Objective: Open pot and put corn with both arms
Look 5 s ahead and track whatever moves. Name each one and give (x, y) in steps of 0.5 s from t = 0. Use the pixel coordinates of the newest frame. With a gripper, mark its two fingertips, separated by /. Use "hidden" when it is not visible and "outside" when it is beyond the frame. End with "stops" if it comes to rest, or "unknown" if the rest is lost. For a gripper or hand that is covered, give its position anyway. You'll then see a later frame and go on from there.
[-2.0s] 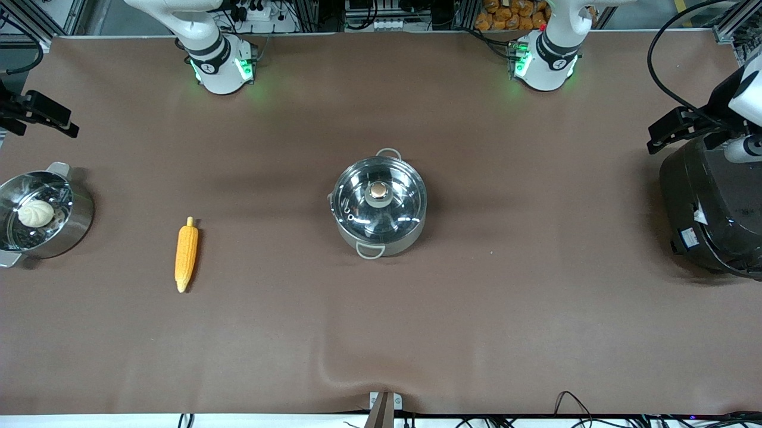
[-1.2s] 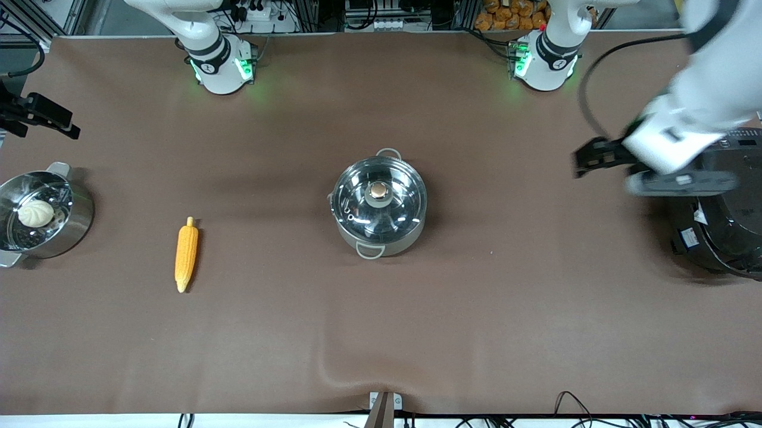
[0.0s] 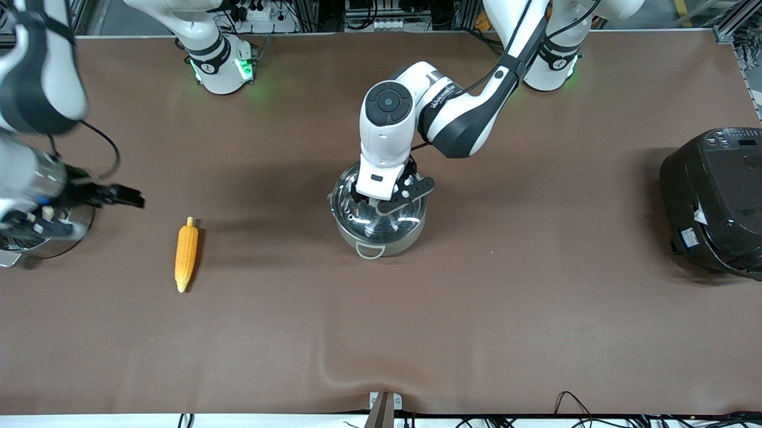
yellow corn cob: (186, 254) (186, 254) (186, 254) (186, 254) (186, 254) (183, 247) (182, 232) (193, 216) (231, 204) (318, 192) (365, 197)
glass pot lid with knob: (379, 199) (379, 199) (379, 199) (379, 199) (379, 199) (379, 199) (379, 194) (410, 189) (516, 188) (556, 211) (552, 221)
robot's left gripper: (366, 201)/(398, 184) (364, 200)/(395, 184) (366, 201)/(393, 187) (368, 201)/(392, 189) (371, 201)/(390, 191) (371, 201)/(387, 192) (370, 201)/(386, 192) (384, 175)/(403, 166) (511, 187)/(532, 178) (563, 215)/(581, 207) (551, 223)/(567, 215)
robot's right gripper: (101, 203)/(140, 203) (149, 233)/(182, 234) (156, 248)/(186, 248) (164, 248)/(194, 249) (174, 247)/(195, 248) (177, 245)/(191, 245) (177, 219)/(190, 217) (180, 210)/(193, 207) (225, 197)/(239, 192) (305, 176)/(319, 168) (353, 184)/(364, 177)

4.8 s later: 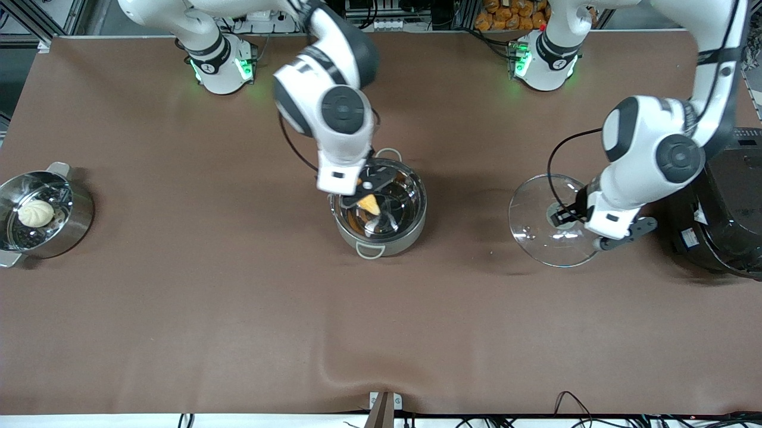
yellow corn cob: (361, 196) (375, 198) stops
glass pot lid with knob: (556, 220) (544, 223) (539, 226) stops
robot's left gripper: (557, 223)/(574, 215) (542, 226)/(557, 218) (536, 228)/(551, 221) (536, 229)/(552, 222) (544, 240)/(574, 226) (580, 233)/(617, 218) (609, 200)/(652, 184) (612, 189)/(657, 173) (612, 183)/(661, 171) (608, 171)/(658, 164) (621, 156)/(674, 155)
robot's right gripper: (340, 180)/(352, 172) (364, 194)/(375, 187) (364, 202)/(374, 195) (359, 205)/(378, 192) (332, 216)/(362, 199) (229, 226)/(266, 205) (146, 214)/(187, 200) (114, 201)/(155, 192) (72, 183)/(117, 178) (31, 161)/(79, 159) (29, 159)/(78, 157)

